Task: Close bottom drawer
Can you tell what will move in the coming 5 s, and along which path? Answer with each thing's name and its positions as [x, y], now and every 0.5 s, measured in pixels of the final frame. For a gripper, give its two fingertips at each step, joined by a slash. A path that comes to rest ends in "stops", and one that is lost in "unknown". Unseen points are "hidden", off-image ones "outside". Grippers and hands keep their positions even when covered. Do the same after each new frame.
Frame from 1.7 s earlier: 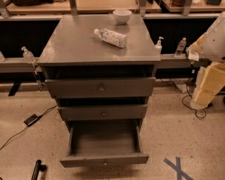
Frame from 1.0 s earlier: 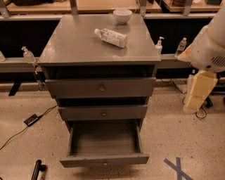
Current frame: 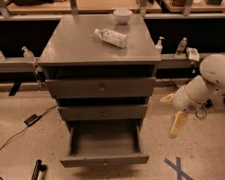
robot gripper: [160, 101]/[171, 137] [161, 102]/[171, 138] [156, 106]/[163, 138] [148, 111]/[151, 138] [139, 121]/[143, 144] [132, 134]/[137, 155] [128, 147]/[132, 168] [124, 158]/[127, 179] [122, 160]/[123, 179] [122, 159]/[122, 179] [122, 158]/[123, 179]

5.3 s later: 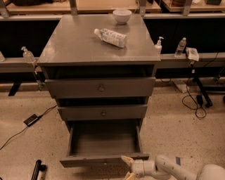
grey bottom drawer: [105, 143] [105, 143] [105, 143] [105, 143] [105, 143] [105, 143] [105, 143] [105, 143] [105, 141] [104, 138] [104, 137]
robot gripper: [121, 157]/[124, 179] [119, 160]/[120, 178] [116, 167]/[115, 174] [116, 165]/[116, 170] [116, 164]/[117, 167] [117, 162]/[117, 164] [118, 161]/[118, 163] [117, 161]/[117, 163] [116, 159]/[117, 161] [116, 155]/[116, 157] [115, 152]/[115, 154]

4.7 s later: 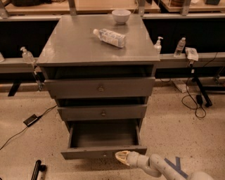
grey bottom drawer: [104, 137] [104, 136] [104, 135] [104, 135] [104, 135] [104, 134] [104, 134] [104, 132] [104, 131] [104, 129] [104, 128]
robot gripper: [115, 154]/[116, 156] [114, 151]/[115, 153] [113, 148]/[114, 150] [111, 151]/[112, 153] [110, 151]/[111, 153] [110, 150]/[110, 152] [110, 148]/[110, 150] [110, 146]/[110, 148] [110, 144]/[110, 146] [110, 142]/[110, 144] [109, 140]/[109, 142]

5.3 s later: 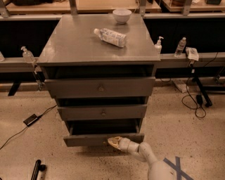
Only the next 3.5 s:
grey bottom drawer: [104, 128] [104, 126] [104, 125] [104, 123] [104, 122] [104, 121] stops
robot gripper: [108, 139]/[108, 141] [108, 137]/[108, 139] [107, 135]/[108, 137] [107, 133]/[107, 135] [106, 131]/[106, 133] [104, 129]/[105, 131] [103, 127]/[103, 128] [102, 125]/[102, 127]

